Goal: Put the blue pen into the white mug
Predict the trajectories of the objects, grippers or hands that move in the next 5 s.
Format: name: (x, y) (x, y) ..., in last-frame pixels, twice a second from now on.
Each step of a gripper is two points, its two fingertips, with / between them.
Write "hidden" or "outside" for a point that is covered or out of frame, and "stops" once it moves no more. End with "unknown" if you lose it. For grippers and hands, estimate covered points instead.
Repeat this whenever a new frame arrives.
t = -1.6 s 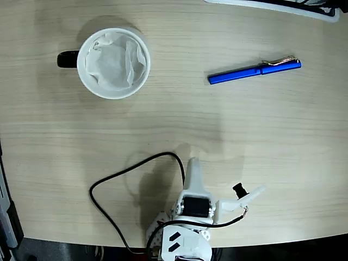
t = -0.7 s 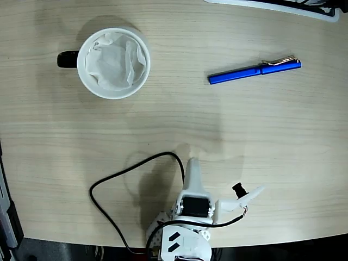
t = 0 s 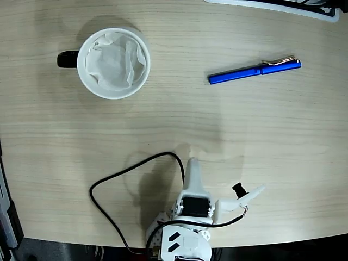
gripper: (192, 160)/(192, 160) (195, 162)/(195, 162) (201, 169)/(201, 169) (231, 157)/(231, 157) (265, 144)/(265, 144) (298, 127)/(298, 127) (311, 110)/(312, 103) (299, 98)/(297, 82) (285, 83)/(279, 65) (285, 73)/(278, 56) (291, 73)/(286, 56)

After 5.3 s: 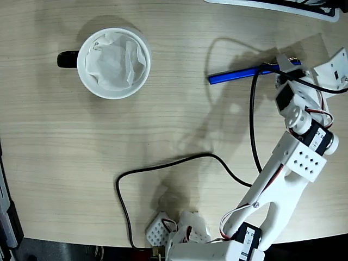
blue pen: (255, 72) (259, 84) (258, 84) (255, 86) (251, 88) (268, 84) (229, 97) (97, 103) (89, 92) (101, 90) (95, 67)
gripper: (289, 73)/(285, 58) (289, 72)/(287, 66) (289, 72)/(287, 66) (290, 70)/(288, 65) (284, 77)/(282, 72) (300, 79)/(295, 76) (250, 104)/(239, 103) (100, 116)/(89, 119) (90, 100)/(81, 103) (109, 101)/(93, 105) (137, 120)/(82, 137)

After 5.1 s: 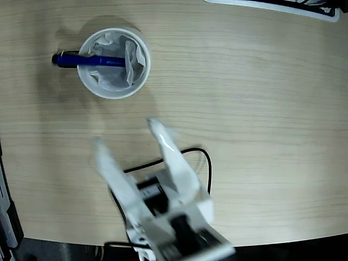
blue pen: (92, 61) (97, 50) stops
gripper: (151, 129)/(107, 144) (229, 160)/(229, 160) (217, 151)/(217, 151) (205, 160)/(205, 160) (196, 164)/(196, 164) stops

